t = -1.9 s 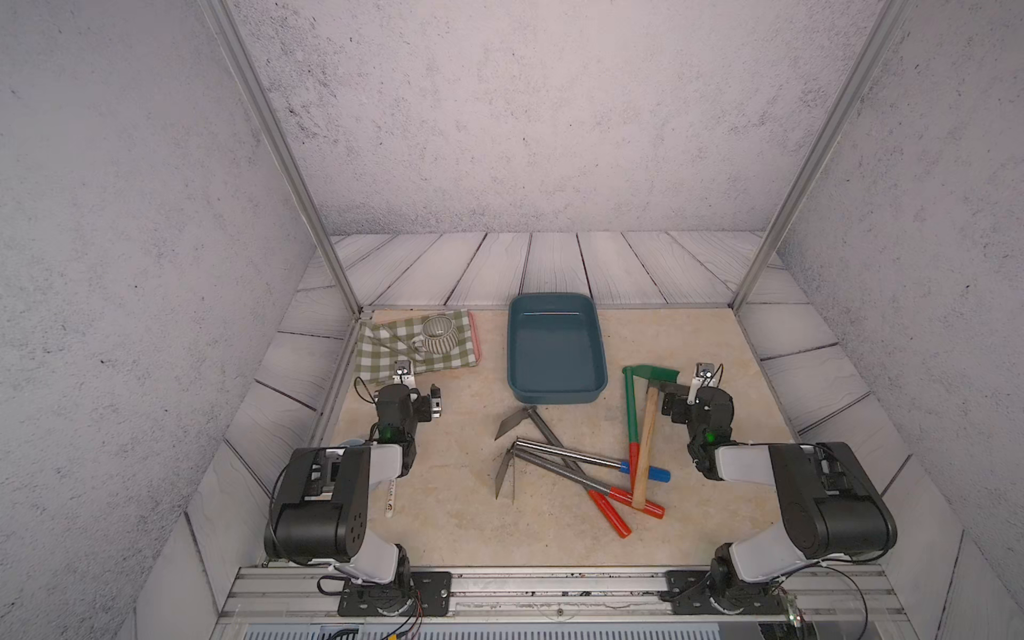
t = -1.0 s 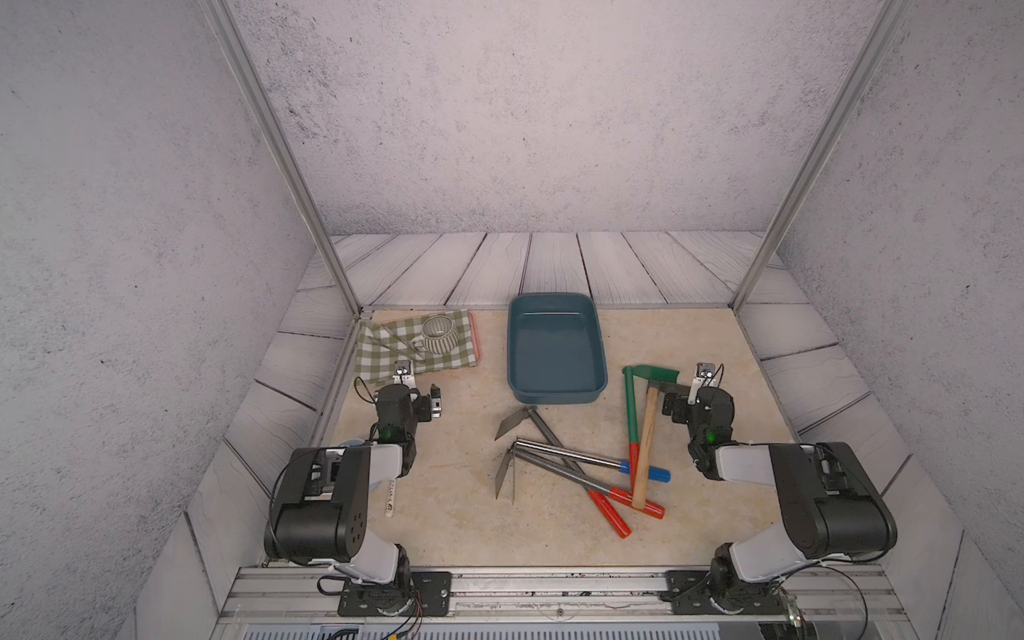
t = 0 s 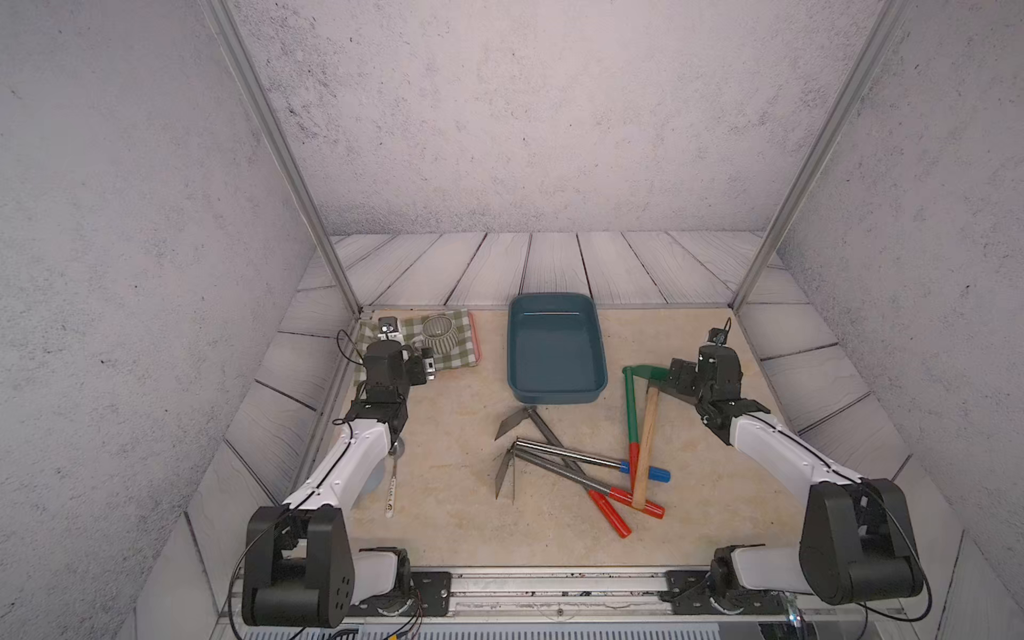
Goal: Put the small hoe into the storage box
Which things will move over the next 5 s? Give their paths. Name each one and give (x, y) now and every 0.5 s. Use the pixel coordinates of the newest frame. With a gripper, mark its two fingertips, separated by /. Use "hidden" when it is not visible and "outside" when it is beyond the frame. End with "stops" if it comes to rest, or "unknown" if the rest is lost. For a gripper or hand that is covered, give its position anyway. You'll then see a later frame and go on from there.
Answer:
wooden-handled hoe: (654, 434) (654, 434) (654, 434) (654, 434) (657, 436) (658, 438) (658, 436) (667, 431) (661, 408) (647, 386) (618, 370)
robot's left gripper: (386, 354)/(426, 348) (398, 361)/(439, 355) (411, 377)/(451, 375) (419, 380)/(459, 381) stops
robot's right gripper: (678, 365)/(720, 374) (672, 370)/(715, 384) (663, 399)/(697, 412) (646, 407)/(677, 417) (642, 409)/(667, 417) (648, 412)/(658, 415) (649, 412)/(659, 415) (659, 403)/(669, 406) (659, 386)/(670, 387) (626, 353)/(637, 353) (597, 340)/(607, 340)

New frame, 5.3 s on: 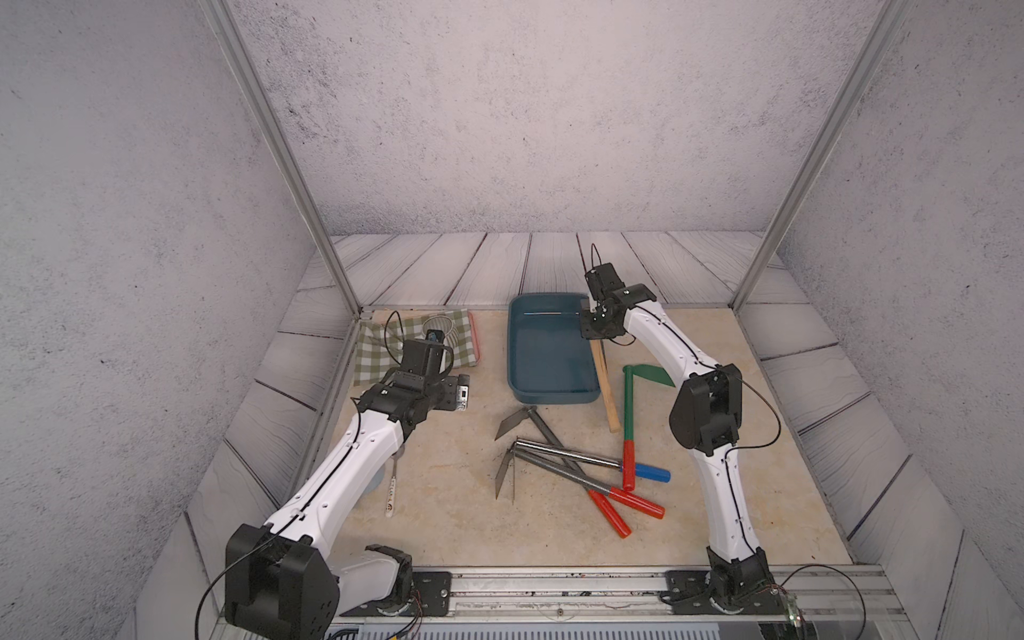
wooden-handled hoe: (602, 360) (590, 354) (576, 357) (574, 360) (574, 363) (574, 363) (574, 363) (574, 363) (573, 361) (564, 351) (549, 339)
robot's right gripper: (586, 332)/(596, 332) (571, 330)/(579, 330) (555, 337)/(563, 335) (553, 342)/(561, 340) (547, 347)/(566, 342) (562, 353)/(583, 347) (563, 373)/(584, 366) (566, 378)/(585, 372) (572, 380)/(580, 378) (559, 362)/(567, 360) (541, 352)/(549, 352)

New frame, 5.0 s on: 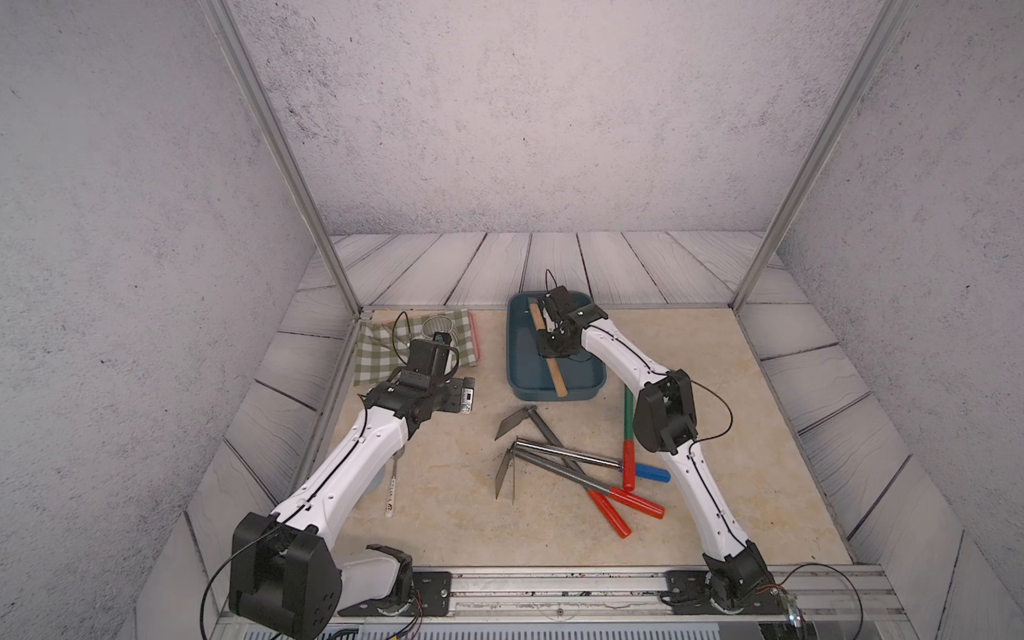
green hoe with red grip: (635, 416) (635, 416) (635, 416) (635, 416) (635, 416) (635, 416) (635, 416) (635, 416) (634, 416) (638, 403) (642, 377)
robot's right gripper: (541, 352)/(549, 352) (541, 353)/(549, 352) (552, 358)/(559, 354) (550, 357)/(574, 341) (568, 329)/(603, 315) (610, 364)/(643, 361) (620, 391)/(652, 394) (619, 405)/(644, 409) (623, 409)/(632, 410) (628, 407)/(637, 408) (630, 366)/(640, 366)

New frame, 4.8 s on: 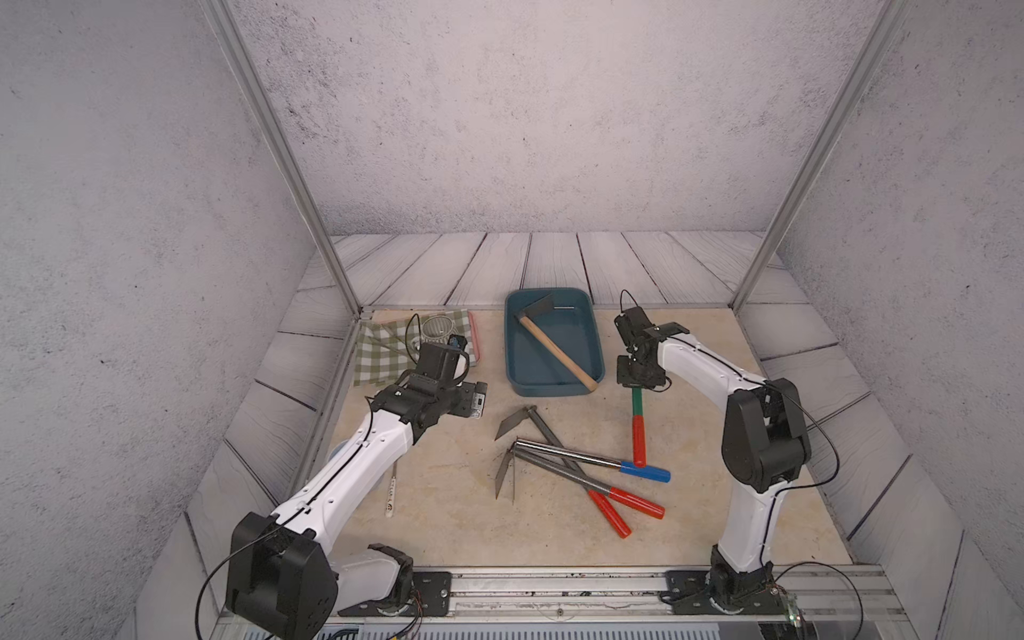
green hoe with red grip: (642, 392) (642, 355) (622, 344) (590, 339) (584, 343) (578, 343) (574, 342) stops
robot's right gripper: (631, 383)/(640, 383) (628, 343)/(637, 342) (606, 334)/(614, 333) (572, 333)/(580, 330) (563, 341)/(570, 337) (561, 340)/(571, 335) (562, 337)/(576, 330) (583, 346)/(604, 336) (590, 365)/(608, 357) (586, 378)/(599, 372) (581, 368)/(589, 364)

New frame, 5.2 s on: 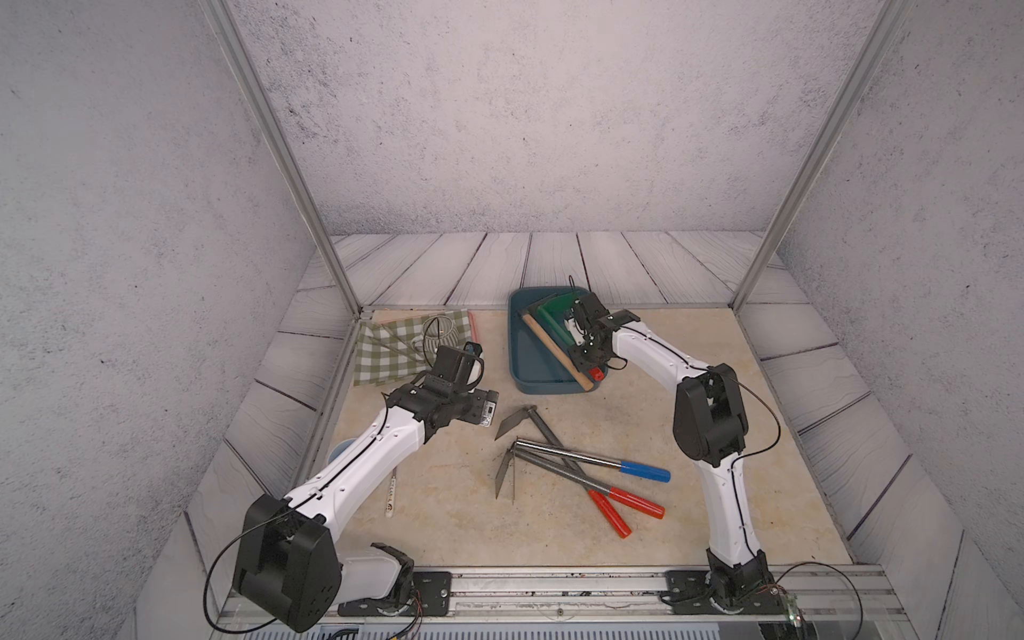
wooden-handled hoe: (554, 342) (555, 342) (555, 342) (560, 344) (567, 346) (574, 349) (595, 366) (601, 375) stops
green hoe with red grip: (568, 333) (567, 331) (568, 331) (572, 333) (580, 335) (587, 338) (608, 356) (614, 365) stops
teal storage box: (557, 341) (558, 341) (558, 341) (563, 342) (570, 345) (578, 347) (598, 366) (604, 375) stops
robot's left gripper: (457, 394)/(493, 404) (458, 395)/(494, 405) (475, 369)/(509, 374) (487, 368)/(519, 371) (484, 375)/(516, 378) (480, 378)/(513, 382) (476, 388)/(509, 391) (476, 399)/(510, 403) (470, 410)/(505, 413) (460, 422)/(496, 415) (439, 431)/(478, 416)
robot's right gripper: (579, 363)/(589, 359) (582, 346)/(604, 339) (604, 336)/(625, 333) (599, 350)/(617, 348) (604, 357)/(610, 356) (623, 365)/(626, 365) (648, 390)/(651, 390) (651, 402)/(668, 403) (656, 393)/(684, 394) (617, 418)/(643, 409) (585, 457)/(601, 442)

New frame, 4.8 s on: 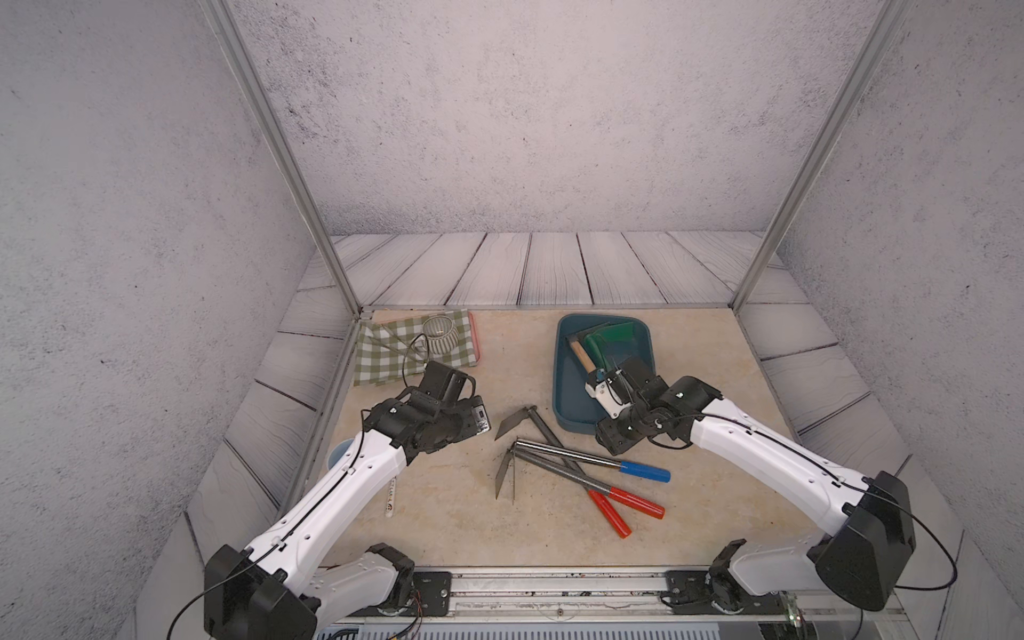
chrome hoe with blue grip: (582, 459) (582, 459) (582, 459) (584, 469) (586, 465) (586, 450) (587, 414) (605, 378) (614, 357) stops
grey hoe with red grip: (578, 482) (578, 482) (578, 482) (568, 482) (538, 493) stops
robot's right gripper: (598, 440)/(618, 427) (576, 468)/(589, 453) (561, 462)/(572, 447) (559, 460)/(566, 450) (560, 455)/(566, 447) (560, 441)/(566, 434) (562, 399)/(569, 393) (588, 360)/(596, 356) (601, 339)/(609, 337) (605, 345)/(614, 343) (611, 349)/(619, 348)

